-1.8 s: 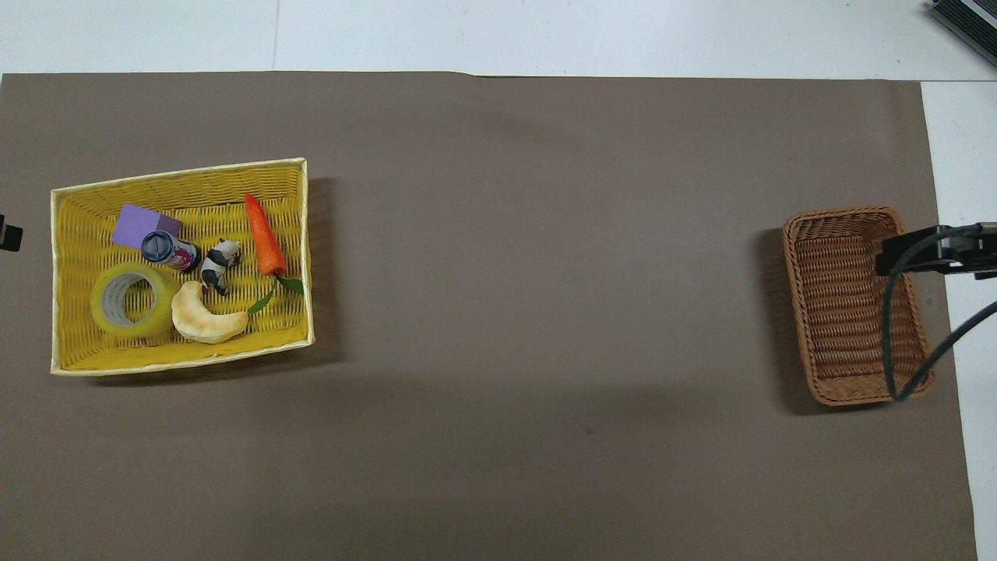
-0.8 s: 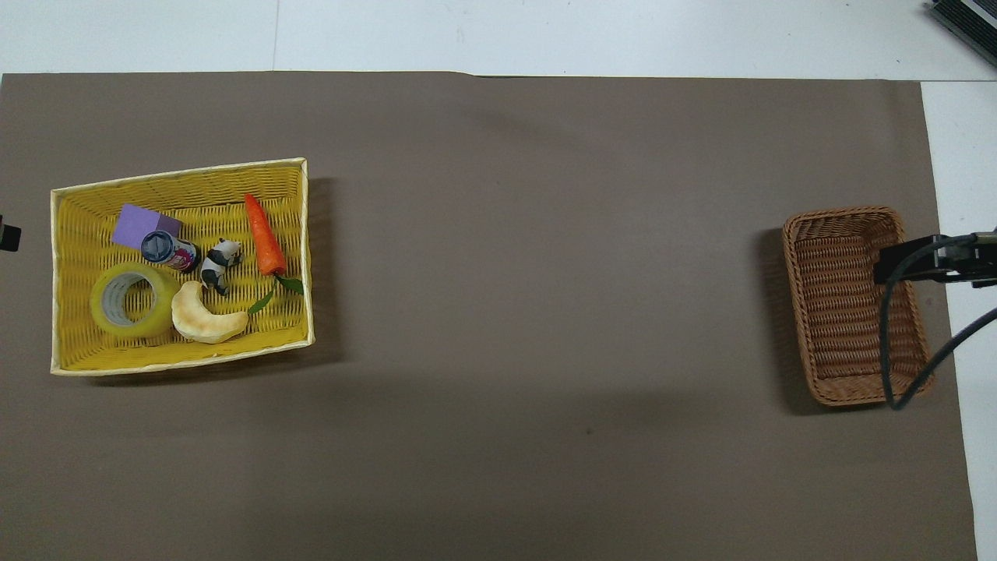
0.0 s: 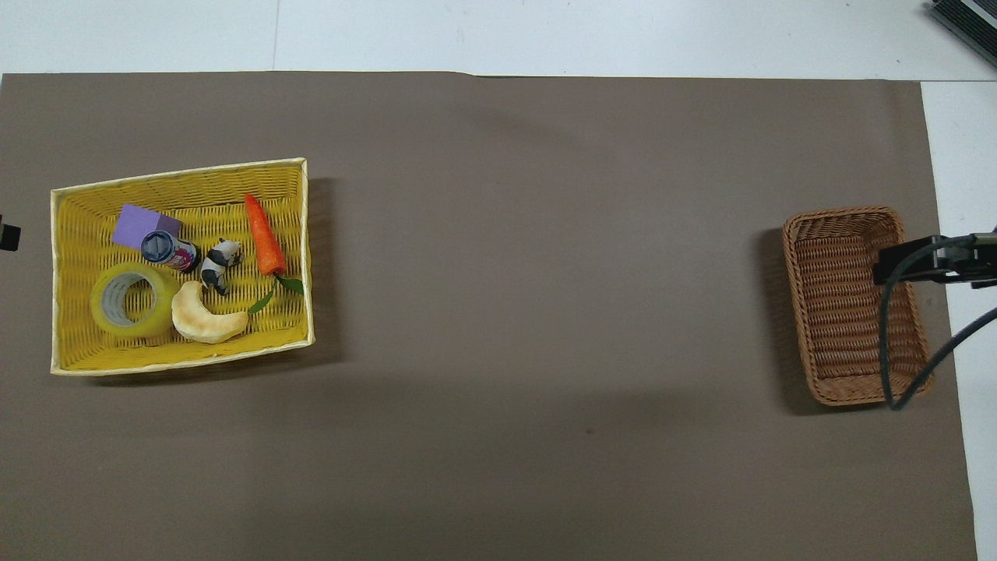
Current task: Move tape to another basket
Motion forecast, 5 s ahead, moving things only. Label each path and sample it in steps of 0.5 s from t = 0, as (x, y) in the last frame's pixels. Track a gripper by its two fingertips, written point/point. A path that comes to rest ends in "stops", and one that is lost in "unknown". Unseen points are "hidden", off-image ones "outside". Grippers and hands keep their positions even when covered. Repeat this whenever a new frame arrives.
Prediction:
yellow tape roll: (132, 299) (132, 299) (132, 299) (132, 299) (132, 299) (132, 299) (132, 300) (131, 301) (132, 304) (127, 302) (129, 268)
robot's left gripper: (0, 237)/outside outside (6, 239)/outside (30, 251)/outside (67, 275)/outside (102, 281)/(41, 263) (113, 288)/(55, 270) (108, 307)/(54, 288) (113, 315)/(83, 304) (95, 295)/(82, 291) (96, 260)/(82, 256)
robot's right gripper: (975, 276)/(882, 273) (975, 276)/(882, 273) (965, 276)/(875, 273) (965, 276)/(875, 273) (936, 284)/(852, 280) (872, 293)/(797, 290) (802, 296)/(734, 298) (781, 299)/(714, 302) (772, 301)/(707, 303) (746, 304)/(685, 303) (661, 309)/(609, 302)

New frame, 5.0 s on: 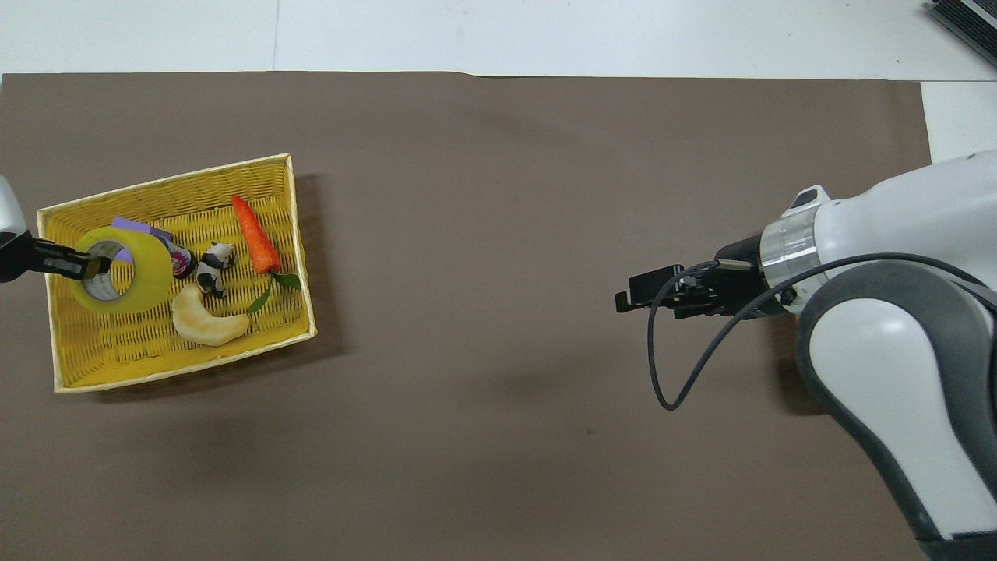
yellow tape roll: (120, 270) (229, 255) (327, 247) (387, 255) (414, 258) (415, 258) (417, 259) (420, 261) (421, 266) (422, 272) (427, 276)
robot's left gripper: (92, 262)/(78, 257) (197, 246)/(182, 244) (309, 244)/(295, 244) (378, 257)/(365, 258) (387, 258)/(374, 258) (387, 257)/(374, 258) (390, 259)/(376, 260) (394, 261)/(380, 262) (394, 264)/(380, 264) (399, 259)/(363, 262) (403, 259)/(362, 262)
robot's right gripper: (670, 309)/(617, 303) (550, 309)/(498, 301) (481, 306)/(427, 295) (465, 286)/(413, 273) (478, 275)/(427, 262) (473, 273)/(425, 262) (451, 270)/(427, 265) (442, 270)/(436, 269) (442, 274)/(436, 273) (441, 286)/(437, 285) (443, 289)/(440, 289)

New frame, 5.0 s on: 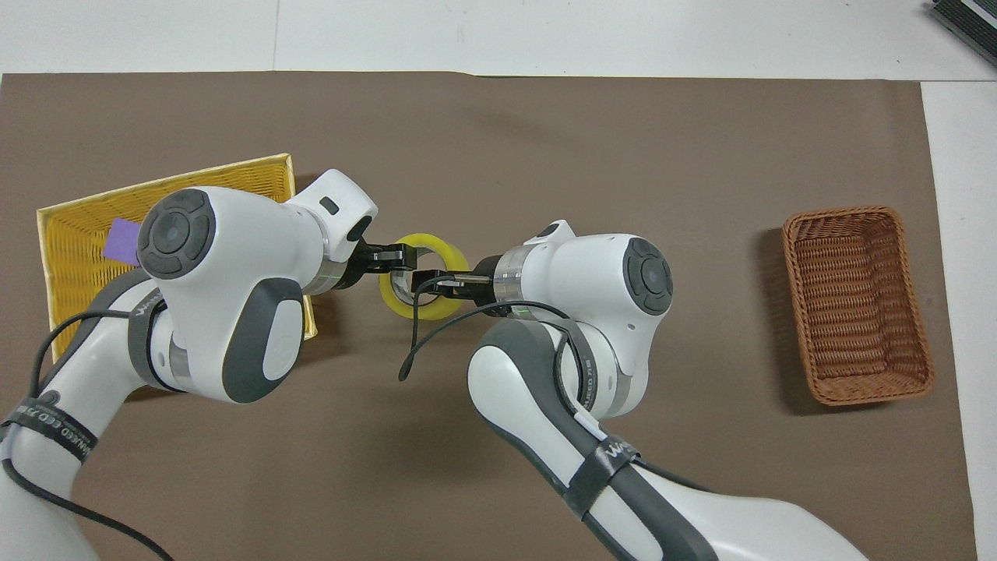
yellow tape roll: (425, 276) (446, 282) (492, 282) (653, 257) (772, 242) (861, 250) (881, 279) (872, 301) stops
robot's left gripper: (403, 259)/(363, 262) (378, 253)/(328, 258) (267, 228)/(198, 228) (116, 216)/(25, 203) (75, 256)/outside (73, 255)/outside stops
robot's right gripper: (443, 289)/(440, 289) (447, 300)/(444, 300) (508, 291)/(506, 291) (674, 265)/(672, 265) (792, 244)/(790, 244) (892, 250)/(890, 250) (913, 279)/(910, 280) (921, 296)/(883, 299) (934, 289)/(868, 295) (918, 251)/(850, 262) (874, 235)/(803, 238)

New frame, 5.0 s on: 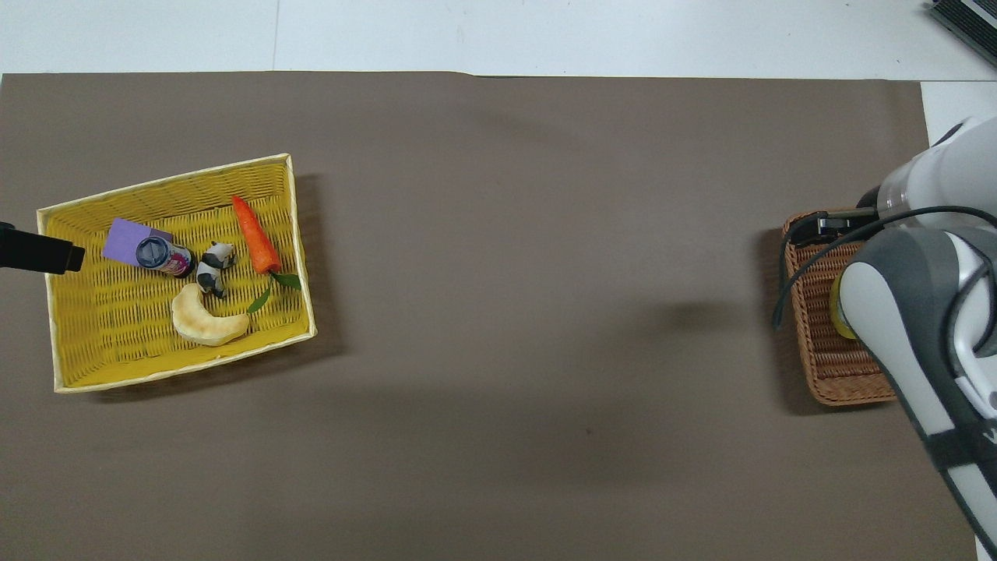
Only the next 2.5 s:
robot's right gripper: (874, 237)/(802, 238) (931, 251)/(847, 249) (964, 252)/(874, 245) (967, 252)/(875, 246) (967, 261)/(875, 255) (971, 261)/(879, 255)

